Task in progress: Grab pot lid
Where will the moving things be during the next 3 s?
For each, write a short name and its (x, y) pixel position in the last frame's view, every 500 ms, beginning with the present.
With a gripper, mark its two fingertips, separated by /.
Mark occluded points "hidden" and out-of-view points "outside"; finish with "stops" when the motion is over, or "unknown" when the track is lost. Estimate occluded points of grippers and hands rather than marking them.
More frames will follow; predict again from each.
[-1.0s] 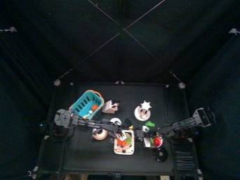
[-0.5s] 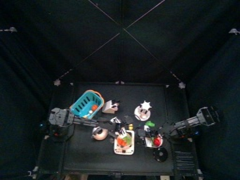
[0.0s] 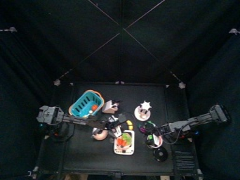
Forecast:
robot's left gripper: (123, 124)/(126, 132) (119, 125)/(120, 133) (117, 128)/(116, 136) (115, 128)/(115, 136) (115, 128)/(115, 136) stops
robot's right gripper: (144, 144)/(143, 136) (150, 144)/(152, 137) (156, 155)/(159, 147) (160, 159)/(164, 152) (159, 158)/(163, 151) (159, 159)/(162, 153) (159, 159)/(162, 153)

